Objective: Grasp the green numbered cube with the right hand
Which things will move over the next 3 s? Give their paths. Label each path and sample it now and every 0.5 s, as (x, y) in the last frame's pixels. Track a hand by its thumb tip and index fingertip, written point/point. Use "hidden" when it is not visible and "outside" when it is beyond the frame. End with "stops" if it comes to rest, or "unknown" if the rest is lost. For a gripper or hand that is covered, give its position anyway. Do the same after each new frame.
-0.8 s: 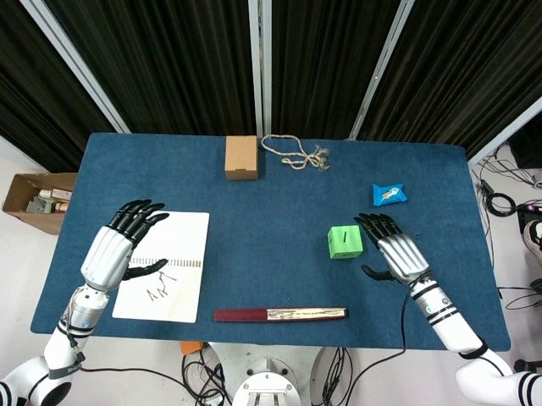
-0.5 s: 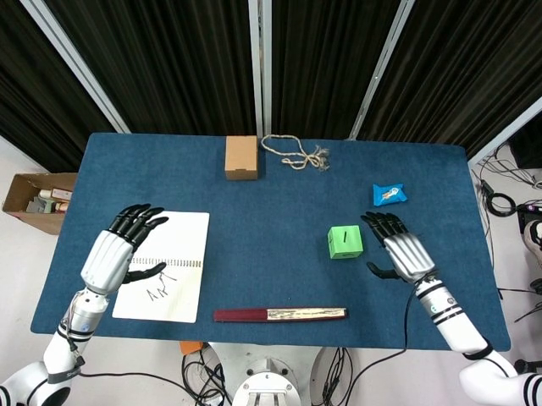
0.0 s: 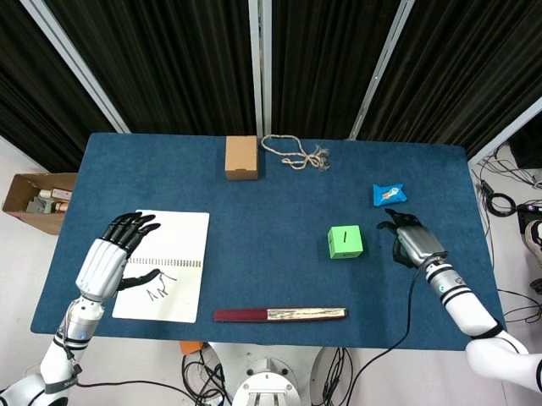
green numbered cube: (345, 242) (343, 242) (324, 251) (312, 266) (315, 269) stops
left robot hand: (159, 271)/(160, 225) (159, 271)/(161, 225) (156, 270)/(156, 224) (152, 271)/(152, 225) (151, 271)/(151, 225) (144, 271)/(143, 225) (119, 273)/(117, 227)
right robot hand: (395, 258)/(378, 227) (373, 254)/(357, 226) (340, 256)/(320, 231) (317, 271)/(296, 255) (314, 272)/(294, 256) (324, 267)/(306, 246) (373, 246)/(366, 197)

